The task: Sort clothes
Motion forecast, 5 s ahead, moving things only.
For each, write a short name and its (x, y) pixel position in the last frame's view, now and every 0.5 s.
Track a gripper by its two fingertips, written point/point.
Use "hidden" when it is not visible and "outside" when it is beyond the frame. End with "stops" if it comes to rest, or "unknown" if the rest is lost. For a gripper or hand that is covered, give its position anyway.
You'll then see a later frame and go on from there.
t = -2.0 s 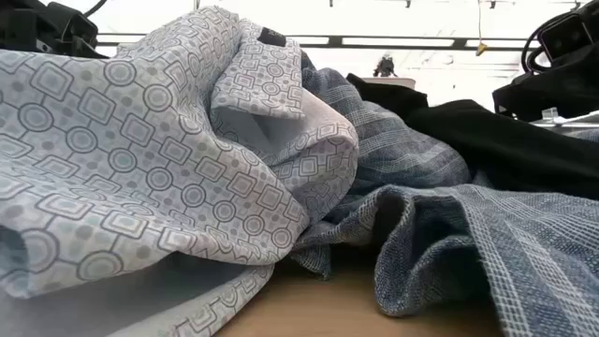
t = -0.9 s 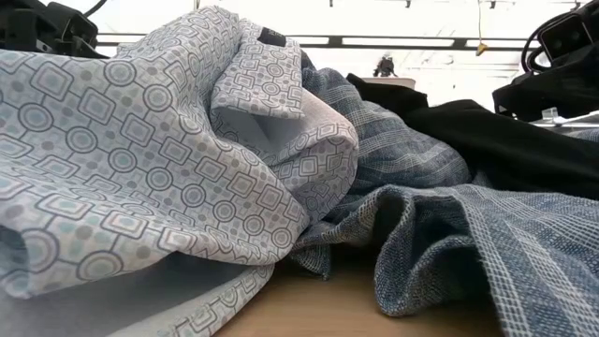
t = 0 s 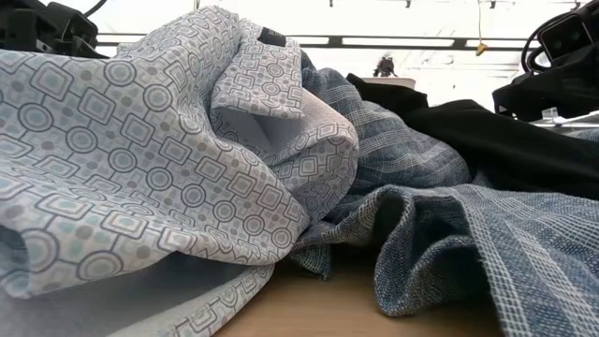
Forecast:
robot's right gripper: (517, 88)/(492, 98) (517, 88)/(492, 98) (517, 88)/(492, 98) (517, 88)/(492, 98) (517, 88)/(492, 98) (517, 88)/(492, 98) (517, 88)/(492, 98) (465, 113)/(460, 117) (463, 114)/(459, 119) (473, 100)/(466, 109) (506, 91)/(498, 104)

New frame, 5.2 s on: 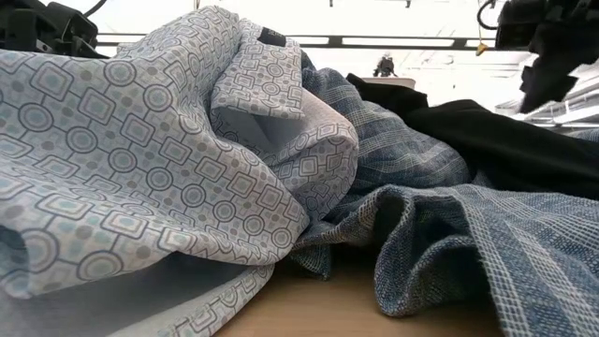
grey patterned garment: hidden hidden hidden hidden hidden hidden (588, 143) (586, 127) (557, 88) (522, 76) (443, 55)
robot's right gripper: (533, 101)/(527, 114) (593, 83)/(587, 97) outside outside outside outside outside outside (566, 29)/(565, 31) outside outside

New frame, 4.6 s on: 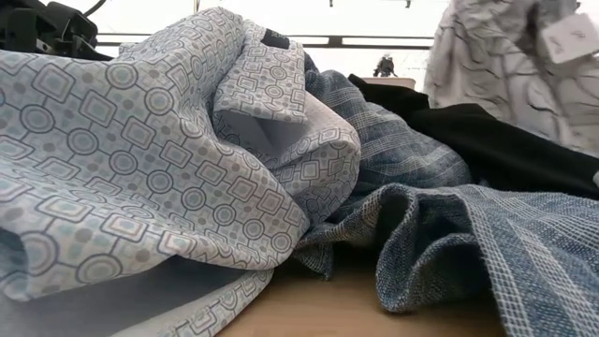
grey patterned garment: (515, 75) (425, 49) (344, 28) (307, 36) (316, 80) hidden hidden hidden hidden hidden hidden
robot's right gripper: outside outside outside outside (299, 55)/(301, 57) (306, 62)/(312, 69) outside/(357, 11) outside outside outside outside

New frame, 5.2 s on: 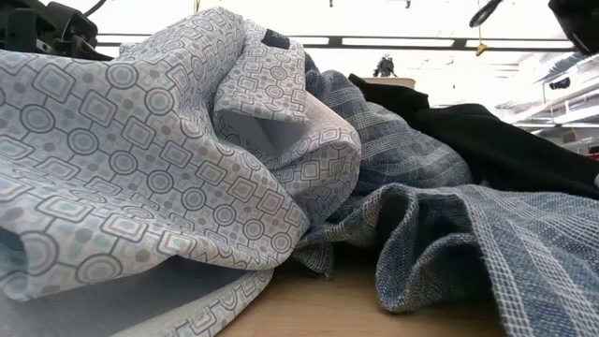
white cloth: (596, 178) hidden (580, 174) (525, 96) (465, 64) (400, 60) (336, 57) hidden hidden hidden hidden
robot's left gripper: (158, 86)/(151, 81) (158, 86)/(151, 81) (158, 86)/(151, 81) (158, 86)/(151, 81) (158, 86)/(151, 81) (158, 86)/(151, 81) (158, 86)/(151, 80) (158, 87)/(151, 80) (160, 80)/(154, 72) (185, 88)/(178, 81) (211, 129)/(208, 125)
robot's right gripper: outside outside outside (493, 13)/(493, 13) outside outside (322, 5)/(322, 5) (313, 40)/(318, 44) (327, 32)/(333, 38) (378, 15)/(385, 25) (437, 39)/(442, 52)

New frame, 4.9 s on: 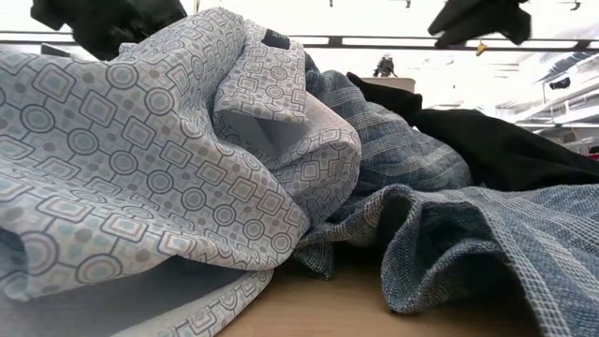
robot's left gripper: (206, 119)/(202, 115) (236, 155)/(235, 154) (246, 163)/(247, 163) (244, 161)/(245, 163) (241, 186)/(241, 186) (233, 120)/(233, 120) (249, 16)/(249, 16) outside outside (254, 46)/(257, 45) (233, 66)/(236, 65)
robot's right gripper: (431, 35)/(437, 47) (453, 55)/(457, 69) (447, 39)/(450, 56) (447, 39)/(450, 55) (448, 39)/(450, 55) (456, 77)/(458, 89) (441, 82)/(444, 94) stops

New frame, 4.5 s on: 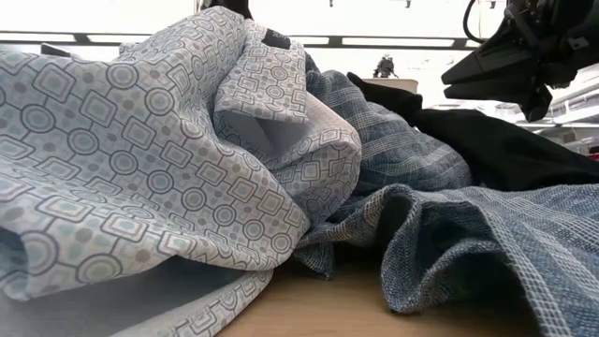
white garment with tag: hidden hidden hidden hidden hidden hidden hidden hidden (125, 34) (189, 26) (255, 26)
robot's left gripper: (254, 46)/(257, 45) (233, 66)/(236, 65) (170, 40)/(170, 34) (74, 78)/(69, 70) (38, 123)/(29, 115) (16, 166)/(6, 161) outside (93, 25)/(93, 25) outside outside outside

